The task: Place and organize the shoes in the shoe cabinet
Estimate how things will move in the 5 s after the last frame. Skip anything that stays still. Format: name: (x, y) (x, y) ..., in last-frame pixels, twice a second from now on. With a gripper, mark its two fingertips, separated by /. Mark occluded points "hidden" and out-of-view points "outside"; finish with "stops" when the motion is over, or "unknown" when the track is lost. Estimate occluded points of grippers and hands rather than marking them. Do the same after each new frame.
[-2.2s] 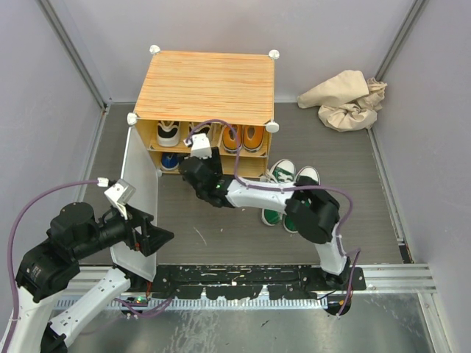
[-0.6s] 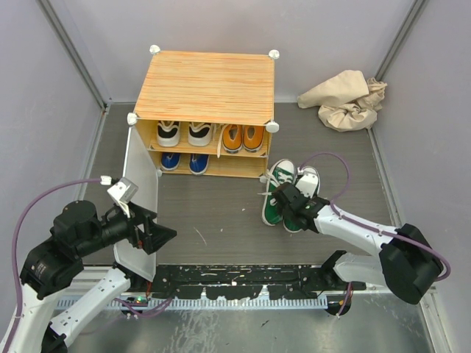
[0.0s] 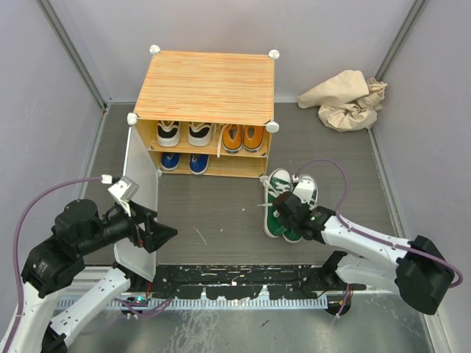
green sneaker, left foot: (277, 203) (236, 230) (225, 196) (223, 180) (222, 174) stops
green sneaker, right foot: (300, 209) (261, 224) (250, 194) (248, 179) (249, 172) (249, 171) (249, 171) (249, 170) (250, 163) stops
robot's right gripper: (286, 217)/(287, 217) (251, 239)/(252, 239) (242, 202)/(243, 201) (236, 184)/(237, 184) (222, 168)/(240, 167) (232, 177)/(252, 175) (239, 187)/(252, 185) (249, 179)/(250, 179) (251, 162)/(253, 162) (241, 162)/(255, 159) (231, 177)/(251, 172)

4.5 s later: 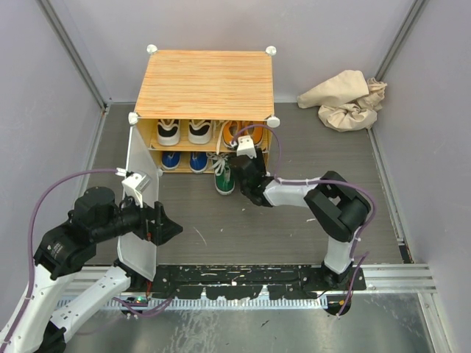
green sneaker, left foot: (224, 171) (224, 171) (224, 171) (225, 168) (225, 161) stops
robot's left gripper: (162, 215)/(182, 227) (162, 215)/(183, 227) (162, 215)/(182, 227) (161, 215)/(181, 228) (161, 215)/(182, 228) (161, 216)/(182, 228) (161, 209)/(181, 221) (160, 207)/(181, 219) (159, 208)/(180, 220) (158, 208)/(179, 221) (156, 202)/(177, 216)
robot's right gripper: (240, 164)/(256, 161) (229, 181)/(249, 175) (218, 190)/(234, 184) (229, 183)/(230, 183) (224, 161)/(225, 161) (223, 160)/(230, 159) (214, 157)/(234, 154) (216, 165)/(232, 163) (225, 161)/(227, 161) (223, 162)/(226, 161) (211, 174)/(231, 170)

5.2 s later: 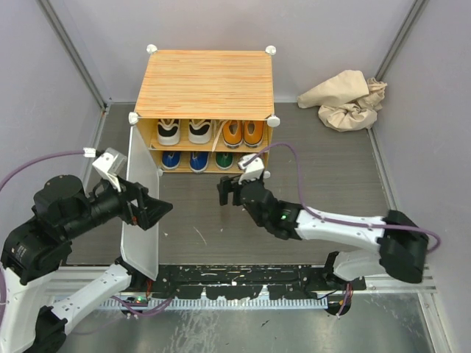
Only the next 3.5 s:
white cabinet door: (141, 204) (140, 204) (140, 204) (175, 195) (178, 193) (180, 192) (198, 166) (204, 152)
robot's left gripper: (149, 190)/(172, 204) (104, 177)/(138, 178) (124, 186)/(154, 186) (166, 168)/(188, 172) (168, 182)/(182, 203) (181, 210)/(197, 222) (199, 170)/(220, 173) (208, 150)/(230, 152)
robot's right gripper: (219, 184)/(242, 178) (269, 194)/(296, 189) (286, 197)/(314, 191) (289, 196)/(317, 190) (289, 193)/(319, 187) (281, 194)/(311, 186) (272, 196)/(301, 188) (259, 201)/(286, 192)

